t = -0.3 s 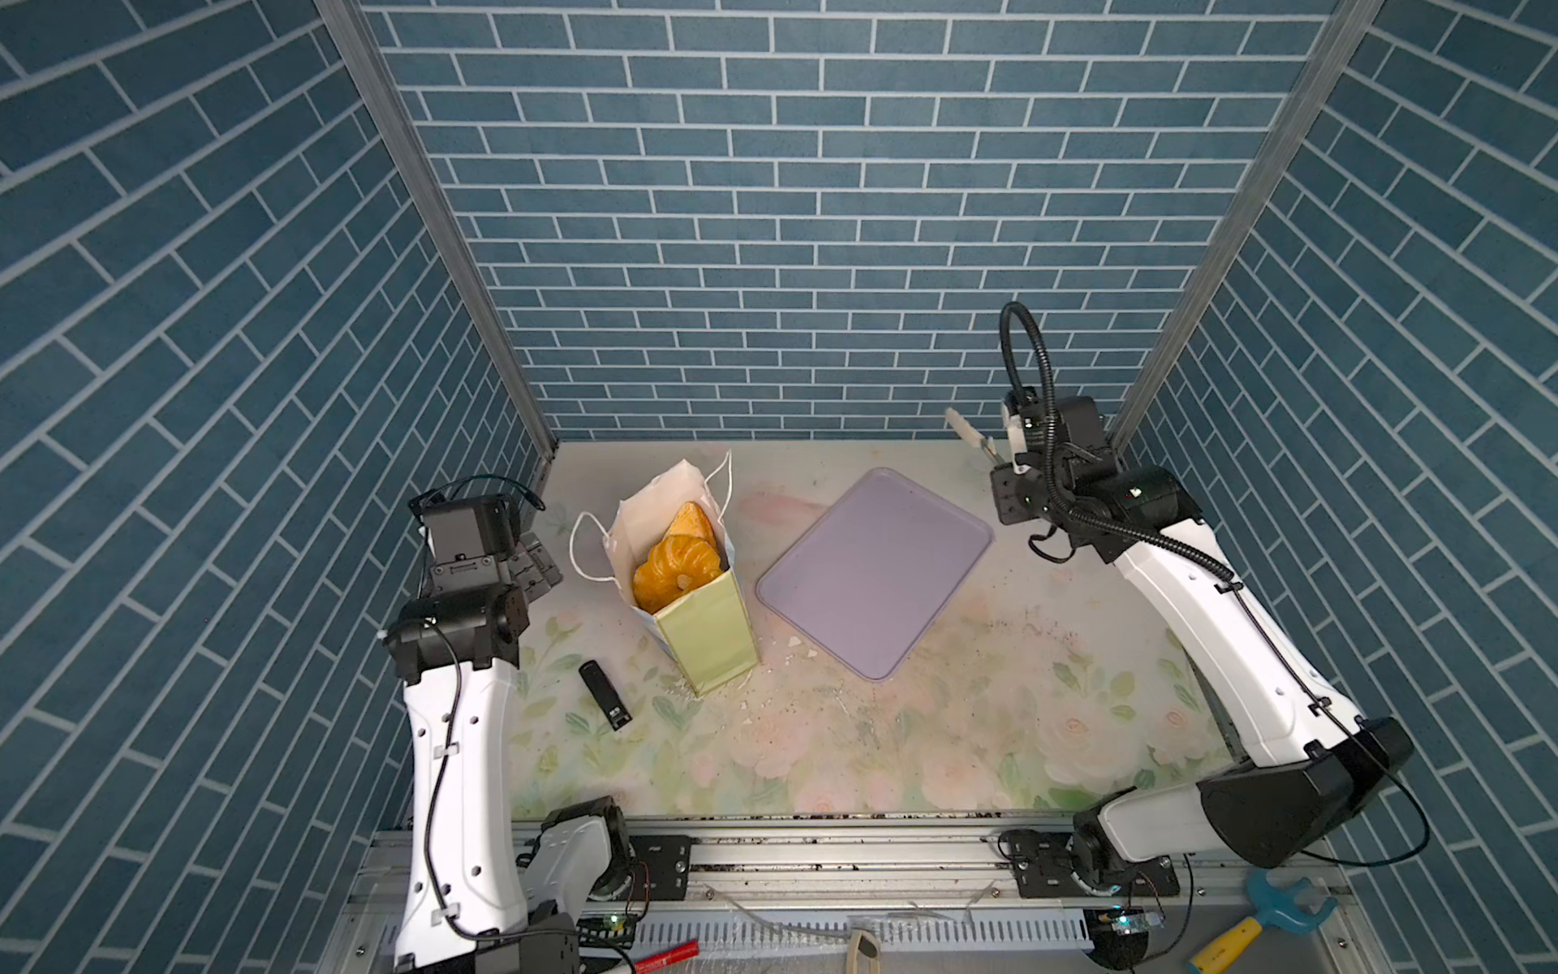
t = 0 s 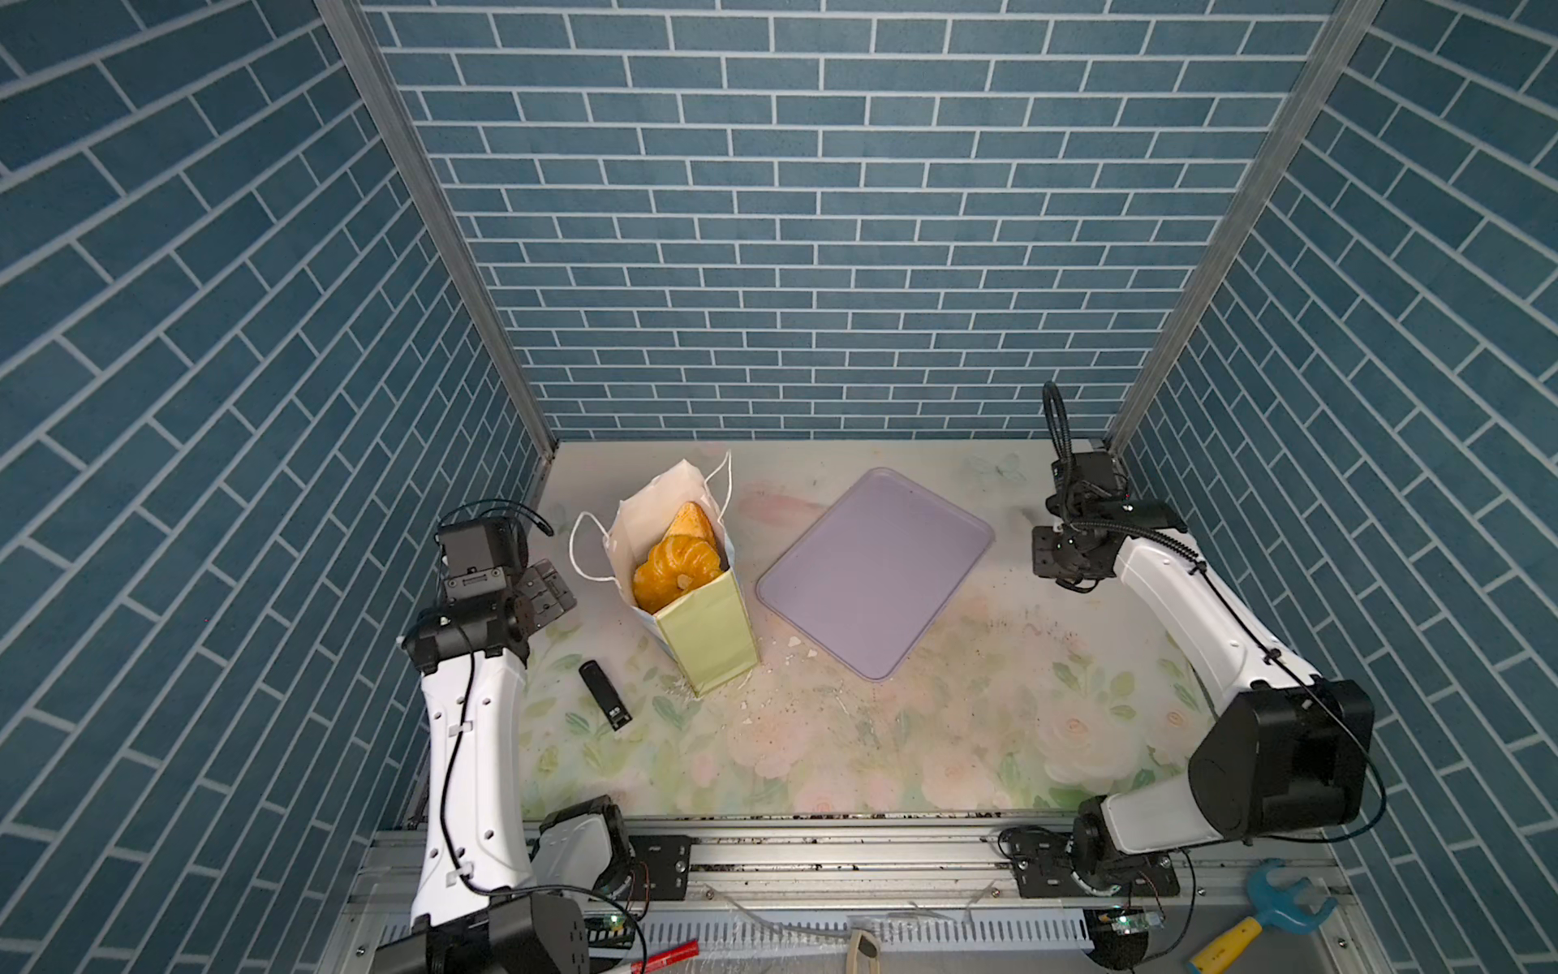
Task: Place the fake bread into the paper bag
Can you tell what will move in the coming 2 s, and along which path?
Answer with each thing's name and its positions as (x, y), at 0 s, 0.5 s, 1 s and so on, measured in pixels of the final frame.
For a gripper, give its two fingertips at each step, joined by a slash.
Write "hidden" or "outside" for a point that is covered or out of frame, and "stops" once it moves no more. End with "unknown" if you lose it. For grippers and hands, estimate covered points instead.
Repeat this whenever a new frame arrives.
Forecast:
metal tongs with pale tips: (1064, 541) (1037, 599) (1025, 614) stops
robot's left gripper: (481, 632)/(544, 592) (510, 639)/(571, 603) (518, 639)/(577, 605) (546, 644)/(609, 625) (574, 588)/(635, 580)
robot's right gripper: (1044, 561)/(1070, 562) (1024, 610)/(1056, 614) (1030, 584)/(1095, 592) (1026, 593)/(1086, 596) (1035, 580)/(1094, 586)

